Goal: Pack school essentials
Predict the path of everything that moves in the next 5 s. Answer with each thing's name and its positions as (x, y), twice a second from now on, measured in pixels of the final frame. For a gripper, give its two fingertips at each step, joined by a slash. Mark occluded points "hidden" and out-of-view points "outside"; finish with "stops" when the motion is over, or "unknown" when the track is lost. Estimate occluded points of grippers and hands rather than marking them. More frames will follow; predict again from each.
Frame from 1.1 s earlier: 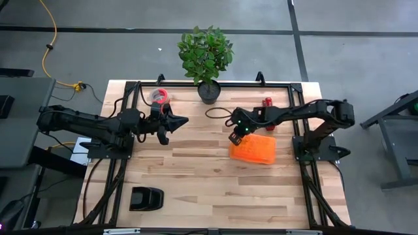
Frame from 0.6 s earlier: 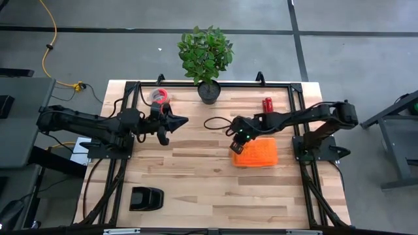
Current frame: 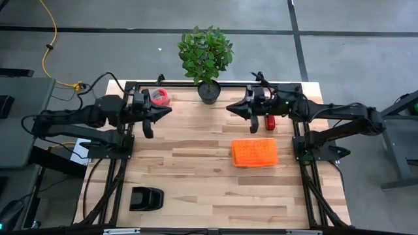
robot's left gripper: (172, 110)/(172, 110) (171, 109)/(171, 109) (163, 122)/(163, 122) (163, 126)/(163, 126) (165, 132)/(165, 132) stops
robot's right gripper: (226, 109)/(226, 109) (227, 110)/(227, 110) (227, 112)/(227, 112) (227, 112)/(227, 112) (228, 116)/(228, 116) (251, 121)/(251, 121) (267, 130)/(267, 130) (262, 132)/(262, 132) stops

